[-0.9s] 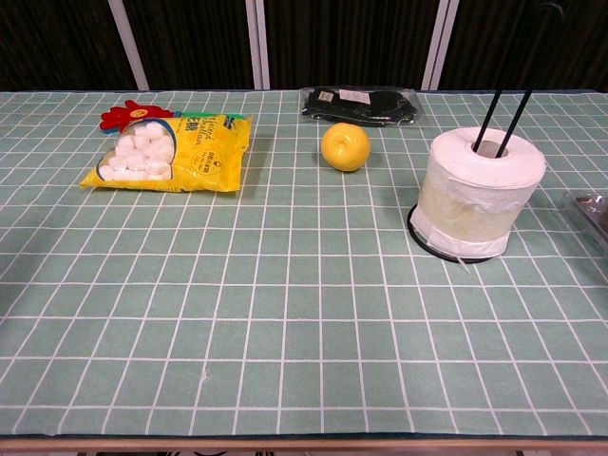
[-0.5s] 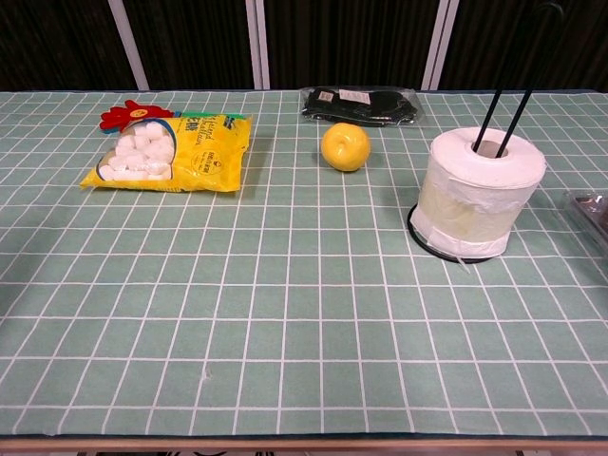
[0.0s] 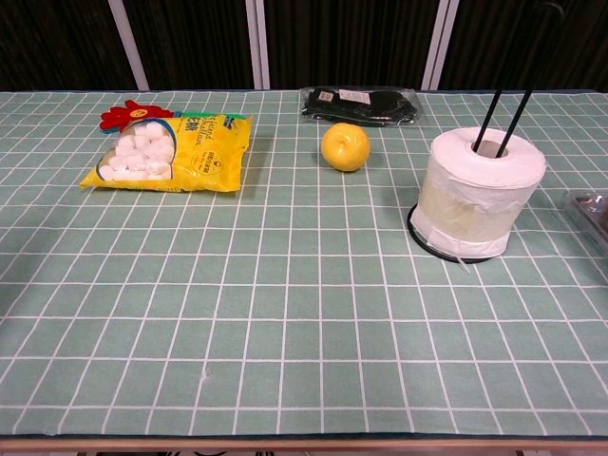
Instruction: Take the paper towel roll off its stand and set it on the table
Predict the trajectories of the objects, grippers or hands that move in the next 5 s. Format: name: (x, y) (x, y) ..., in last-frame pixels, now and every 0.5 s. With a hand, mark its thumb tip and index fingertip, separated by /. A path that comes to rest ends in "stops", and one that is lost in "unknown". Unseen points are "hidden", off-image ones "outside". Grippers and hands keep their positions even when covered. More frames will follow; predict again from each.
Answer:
white paper towel roll: (478, 192) (478, 192) (478, 192) (478, 192) (476, 192) (468, 191) (465, 186) (466, 159) (487, 103) (503, 43) hidden
black wire paper towel stand: (485, 152) (485, 152) (485, 152) (485, 152) (484, 152) (477, 151) (471, 146) (466, 143) (464, 142) (463, 139) (467, 136)
black five-fingered robot hand: outside outside outside (532, 232)/(562, 149) (486, 226)/(518, 152) (453, 223)/(486, 155) (448, 213)/(482, 152) (452, 185)/(484, 124) (474, 130)/(508, 68) (493, 66)/(527, 8) outside

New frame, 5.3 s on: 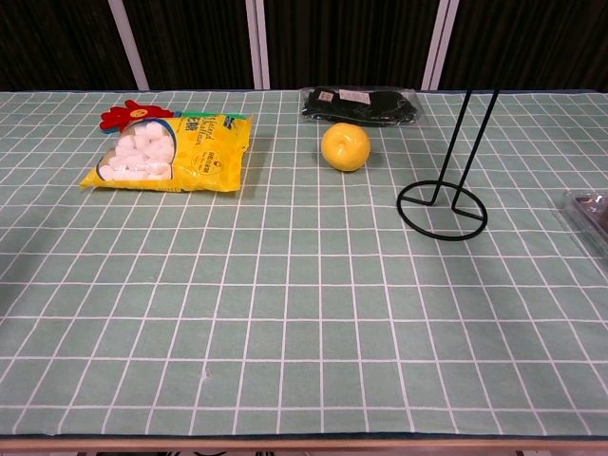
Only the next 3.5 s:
white paper towel roll: hidden hidden hidden (569, 177) (489, 223) (451, 244) (440, 261) (440, 261)
black five-fingered robot hand: outside outside outside outside (494, 265)/(519, 183) (466, 276)/(478, 190) (483, 282)/(475, 185) outside

